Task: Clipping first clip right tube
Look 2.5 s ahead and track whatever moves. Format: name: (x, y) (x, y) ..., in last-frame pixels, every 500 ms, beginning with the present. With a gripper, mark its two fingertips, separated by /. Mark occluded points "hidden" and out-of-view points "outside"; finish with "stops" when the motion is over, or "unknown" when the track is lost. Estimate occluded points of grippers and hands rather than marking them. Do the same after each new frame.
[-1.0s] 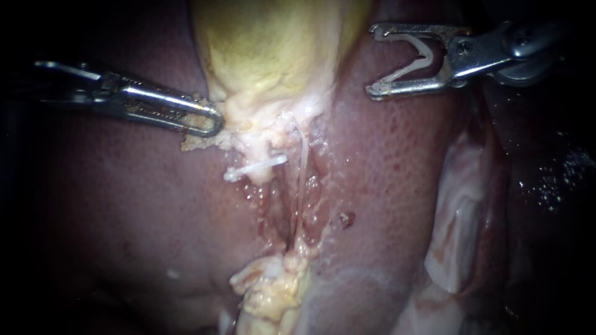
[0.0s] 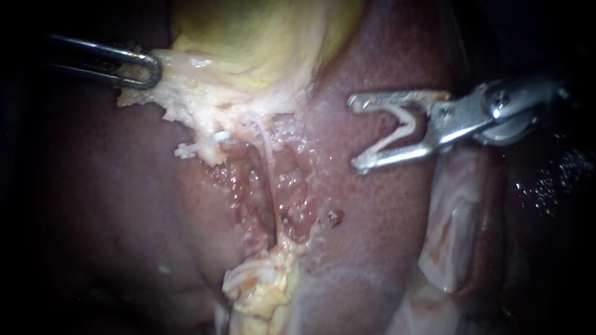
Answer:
white surgical clip: (386, 128) (345, 170) (303, 212) (290, 231) (284, 244) (280, 252)
right gripper: (350, 100)/(354, 166) (312, 146)/(314, 204) (274, 192)/(273, 242) (259, 217)/(258, 253) (250, 238)/(249, 258) (245, 250)/(243, 262)

